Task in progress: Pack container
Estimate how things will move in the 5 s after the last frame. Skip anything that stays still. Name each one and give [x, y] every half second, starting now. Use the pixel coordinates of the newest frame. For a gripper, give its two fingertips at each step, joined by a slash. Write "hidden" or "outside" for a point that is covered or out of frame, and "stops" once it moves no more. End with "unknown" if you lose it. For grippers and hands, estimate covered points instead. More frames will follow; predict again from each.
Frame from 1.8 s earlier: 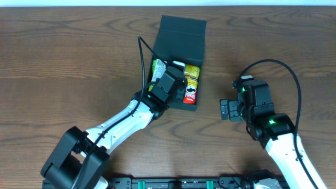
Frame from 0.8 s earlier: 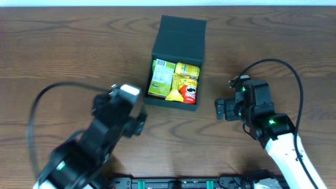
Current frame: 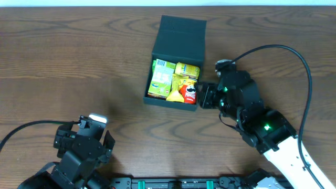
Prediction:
robot's right gripper: [194, 85]/[204, 85] [193, 79]/[193, 79] [182, 83]/[182, 83] [178, 88]/[178, 88] [182, 85]/[182, 85] [176, 85]/[176, 85] [174, 88]/[174, 88] [178, 90]/[178, 90] [175, 79]/[175, 79] [218, 59]/[218, 59] [191, 85]/[191, 85]

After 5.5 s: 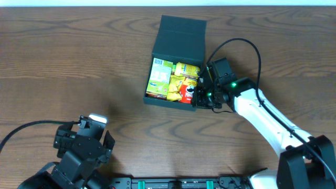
dark green box with hinged lid: [176, 63] [177, 64] [180, 68] [183, 74] [183, 75] [184, 75] [184, 75] [184, 75] [179, 72] [174, 68] [159, 70]
green carton: [160, 77] [160, 78] [163, 83] [167, 91] [167, 91] [167, 91] [167, 91] [167, 91] [161, 87] [156, 84] [148, 90]
yellow snack packet: [175, 88] [175, 89] [179, 94] [184, 101] [184, 102] [184, 102] [184, 102] [184, 102] [178, 98] [173, 94] [167, 96]
red Pringles can: [189, 91] [189, 92] [192, 97] [197, 104] [197, 104] [197, 104] [197, 104] [197, 104] [192, 101] [186, 97] [180, 94]
yellow candy bottle: [187, 70] [188, 71] [190, 76] [194, 83] [194, 83] [194, 83] [194, 83] [194, 83] [189, 80] [184, 76] [171, 75]
robot's right gripper: [192, 102]/[192, 102] [193, 102]/[193, 102] [199, 112]/[199, 112] [214, 119]/[214, 119] [198, 101]/[198, 101] [188, 86]/[188, 86] [173, 67]/[173, 67] [162, 71]/[162, 71] [163, 70]/[163, 70] [149, 67]/[149, 67] [132, 81]/[132, 81]

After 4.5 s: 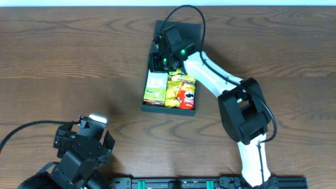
dark green box with hinged lid: [174, 68] [159, 70] [157, 71] [157, 71] [157, 71] [157, 71] [157, 71] [152, 72] [146, 73] stops
green carton: [156, 84] [148, 90] [146, 90] [146, 90] [146, 90] [146, 90] [146, 90] [145, 92] [143, 93] stops
yellow snack packet: [173, 94] [167, 96] [165, 96] [165, 96] [165, 96] [165, 96] [165, 96] [164, 95] [162, 94] [161, 97] [161, 97]
red Pringles can: [186, 97] [180, 94] [179, 94] [179, 94] [179, 94] [179, 94] [179, 94] [177, 92] stops
yellow candy bottle: [184, 76] [171, 75] [170, 75] [170, 75] [170, 75] [170, 75] [170, 75] [166, 74] [161, 72] stops
robot's right gripper: [149, 67]/[149, 67] [132, 81]/[132, 81] [130, 80]/[130, 80] [195, 47]/[195, 47] [195, 53]/[195, 53] [182, 57]/[182, 57] [176, 55]/[176, 55] [171, 52]/[171, 52] [167, 52]/[167, 52] [173, 66]/[173, 66] [178, 77]/[178, 77]

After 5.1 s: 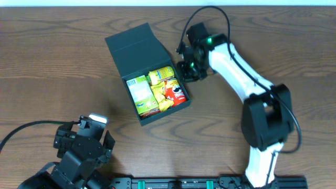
dark green box with hinged lid: [148, 74] [148, 74] [154, 77] [166, 91] [168, 93] stops
green carton: [142, 94] [142, 94] [146, 97] [156, 113] stops
yellow snack packet: [161, 97] [161, 97] [165, 102] [175, 121] [176, 123] stops
red Pringles can: [175, 92] [175, 92] [177, 99] [186, 120] [189, 122] stops
yellow candy bottle: [161, 75] [161, 75] [167, 80] [180, 98] [182, 100] stops
robot's right gripper: [179, 80]/[179, 80] [181, 94]/[181, 94] [189, 108]/[189, 108] [198, 130]/[198, 130] [192, 120]/[192, 120] [196, 83]/[196, 83] [215, 73]/[215, 73] [203, 70]/[203, 70] [202, 75]/[202, 75] [197, 76]/[197, 76] [191, 71]/[191, 71]

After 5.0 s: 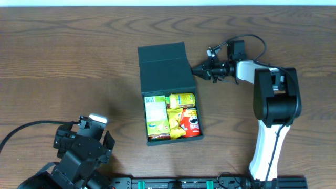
dark green box with hinged lid: [169, 93] [168, 93] [165, 93] [163, 93] [162, 93] [161, 91] [169, 113] [171, 119] stops
robot's right gripper: [191, 71]/[191, 71] [187, 64]/[187, 64] [183, 55]/[183, 55] [176, 53]/[176, 53] [173, 48]/[173, 48] [171, 45]/[171, 45] [164, 45]/[164, 45] [162, 57]/[162, 57] [159, 94]/[159, 94] [158, 125]/[158, 125] [150, 163]/[150, 163]

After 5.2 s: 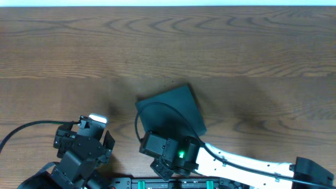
dark green box with hinged lid: [171, 119] [170, 115] [172, 103] [174, 92] [175, 84] [176, 75] [176, 74] [176, 74] [175, 74] [173, 75] [172, 75]
robot's right gripper: [159, 166]/[159, 166] [153, 151]/[153, 151] [161, 133]/[161, 133] [170, 116]/[170, 116] [171, 101]/[171, 101] [171, 100]/[171, 100] [185, 75]/[185, 75] [213, 64]/[213, 64] [205, 58]/[205, 58] [198, 58]/[198, 58] [213, 57]/[213, 57]

